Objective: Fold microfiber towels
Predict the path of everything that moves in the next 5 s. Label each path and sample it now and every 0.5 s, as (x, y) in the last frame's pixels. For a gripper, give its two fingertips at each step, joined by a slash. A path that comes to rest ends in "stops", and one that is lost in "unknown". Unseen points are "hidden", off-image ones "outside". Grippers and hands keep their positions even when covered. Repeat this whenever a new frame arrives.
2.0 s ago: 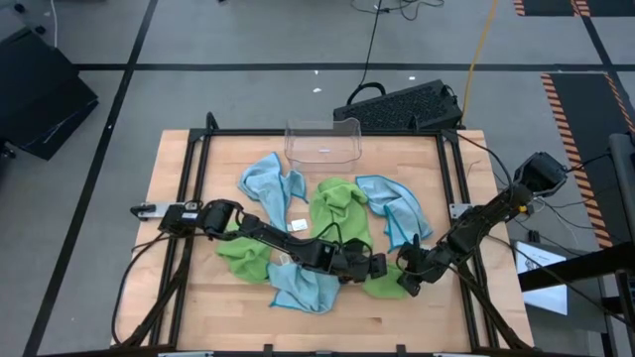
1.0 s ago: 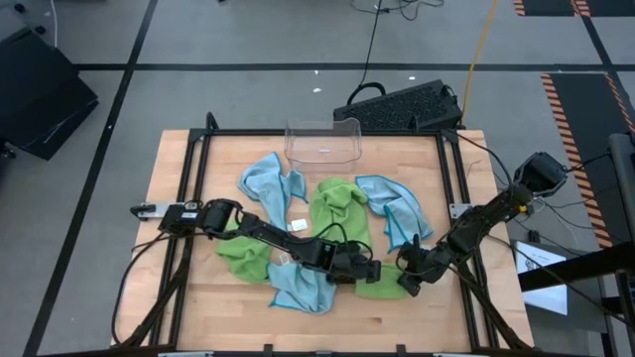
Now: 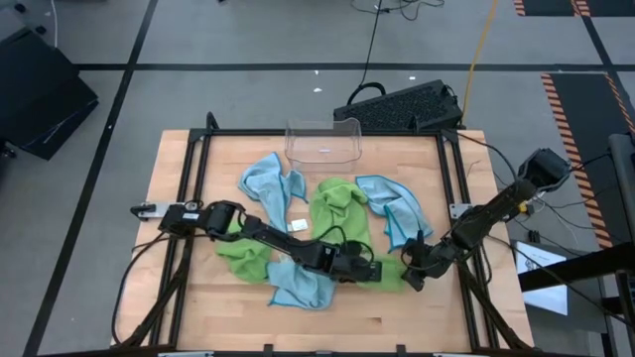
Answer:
folded green towel: (382, 274) (371, 221) (359, 169) (339, 138) (332, 135) (333, 149) (329, 149) (326, 149) stops
robot's left gripper: (371, 274)/(372, 274) (370, 241)/(371, 241) (353, 173)/(354, 173) (328, 127)/(328, 127) (332, 142)/(333, 142) (329, 151)/(330, 151) (315, 152)/(322, 153) (307, 133)/(321, 137) (313, 130)/(322, 134) (320, 144)/(322, 144) (316, 147)/(317, 147)
robot's right gripper: (404, 278)/(404, 278) (409, 278)/(411, 273) (410, 273)/(410, 271) (394, 233)/(394, 233) (389, 212)/(389, 212) stops

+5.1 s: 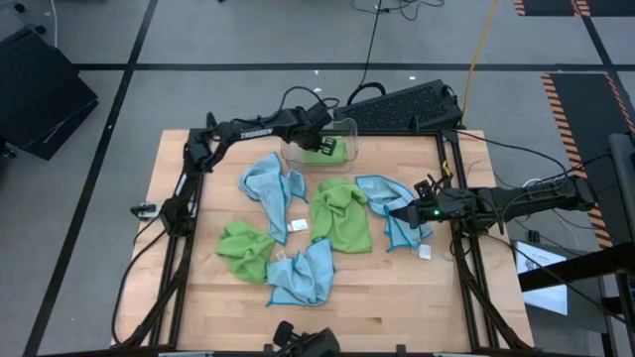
light blue towel: (302, 276) (302, 276) (302, 276) (302, 276) (302, 276) (302, 276) (302, 272) (304, 265) (306, 263) (309, 264) (304, 269)
robot's left gripper: (315, 144)/(316, 145) (314, 137)/(316, 138) (317, 201)/(318, 202) (280, 239)/(292, 244) (284, 256)/(295, 263) (294, 241)/(310, 248) (303, 259)/(306, 261) (307, 239)/(308, 239) (295, 260)/(295, 260) (281, 276)/(281, 276) (268, 285)/(268, 286)
robot's right gripper: (389, 212)/(389, 212) (390, 223)/(390, 223) (394, 239)/(394, 239) (396, 243)/(396, 243) (397, 247)/(397, 247) (399, 248)/(399, 248) (392, 238)/(392, 238) (368, 225)/(368, 224) (333, 231)/(334, 223) (334, 244)/(335, 234) (331, 244)/(330, 233)

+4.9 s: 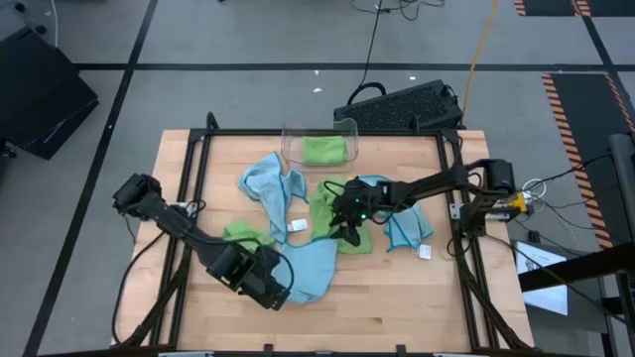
light blue towel: (305, 269) (304, 270) (306, 268) (311, 263) (316, 260) (325, 239) (325, 240) (323, 249) (320, 259) (316, 263) (316, 263)
robot's left gripper: (270, 286)/(270, 286) (267, 285)/(268, 286) (266, 280)/(266, 281) (273, 246)/(283, 252) (310, 218)/(318, 231) (324, 227)/(329, 239) (333, 212)/(341, 225) (337, 201)/(338, 202) (315, 248)/(315, 248) (305, 252)/(305, 253) (304, 249)/(304, 250)
robot's right gripper: (329, 238)/(329, 227) (334, 254)/(331, 245) (332, 249)/(332, 249) (347, 248)/(347, 248) (337, 233)/(337, 233) (332, 210)/(332, 210) (332, 204)/(332, 204) (331, 198)/(331, 198) (346, 224)/(347, 218) (352, 257)/(351, 241) (347, 264)/(341, 250)

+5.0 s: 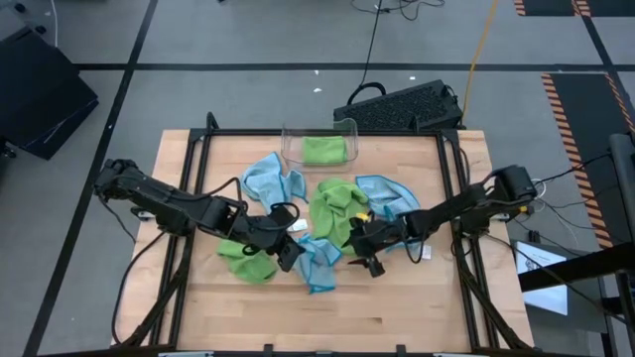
light blue towel: (316, 263) (315, 263) (315, 263) (316, 264) (320, 264) (326, 262) (333, 261) (341, 263) (345, 265) (364, 268) (376, 289)
crumpled green towel: (340, 215) (340, 215) (341, 216) (343, 219) (347, 225) (349, 226) stops
robot's left gripper: (304, 250)/(305, 250) (302, 249)/(302, 249) (301, 249)/(302, 250) (294, 254)/(294, 255) (294, 252)/(294, 253) (298, 259)/(300, 262) (300, 255)/(301, 257) (301, 254)/(301, 254) (313, 266)/(313, 266) (302, 274)/(302, 274) (279, 270)/(279, 270)
robot's right gripper: (347, 263)/(341, 249) (341, 262)/(337, 252) (337, 255)/(336, 254) (344, 249)/(344, 249) (351, 250)/(351, 250) (372, 240)/(372, 240) (388, 238)/(388, 238) (390, 236)/(390, 236) (400, 248)/(400, 248) (431, 251)/(431, 251) (462, 287)/(462, 287)

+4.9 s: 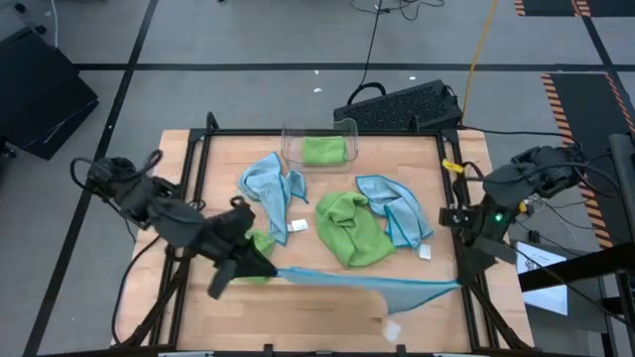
light blue towel: (377, 288) (370, 297) (363, 296) (357, 288) (351, 279) stops
robot's left gripper: (279, 271)/(279, 271) (280, 302)/(280, 302) (296, 236)/(296, 236) (294, 203)/(294, 203) (292, 247)/(292, 247) (291, 268)/(291, 268) (291, 272)/(291, 272) (288, 280)/(288, 281) (288, 282)/(288, 283) (290, 287)/(290, 287) (295, 291)/(295, 292)
robot's right gripper: (461, 286)/(461, 286) (467, 296)/(467, 296) (430, 240)/(430, 240) (407, 209)/(407, 209) (409, 237)/(409, 237) (409, 261)/(409, 261) (413, 271)/(413, 271) (410, 285)/(410, 285) (408, 296)/(408, 296) (404, 299)/(404, 299) (401, 303)/(401, 303)

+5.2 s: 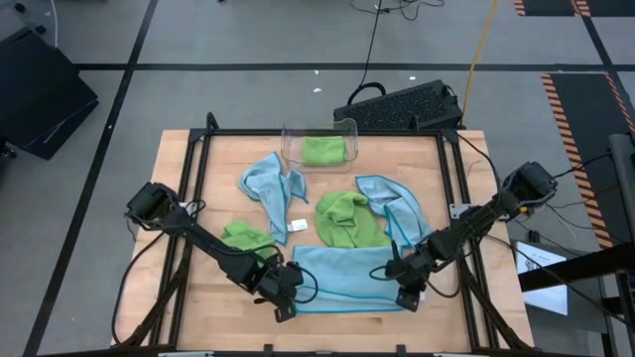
robot's left gripper: (295, 291)/(296, 294) (289, 312)/(290, 317) (305, 287)/(307, 291) (308, 246)/(315, 259) (305, 240)/(305, 256) (297, 251)/(299, 260) (301, 257)/(301, 258) (313, 259)/(313, 259) (316, 256)/(316, 257) (307, 258)/(311, 268) (293, 281)/(302, 293)
robot's right gripper: (403, 307)/(405, 304) (407, 312)/(409, 305) (401, 299)/(404, 294) (406, 273)/(411, 268) (414, 263)/(417, 257) (396, 255)/(398, 249) (351, 249)/(350, 243) (317, 255)/(313, 242) (318, 257)/(315, 251) (319, 260)/(319, 260) (323, 264)/(323, 264)

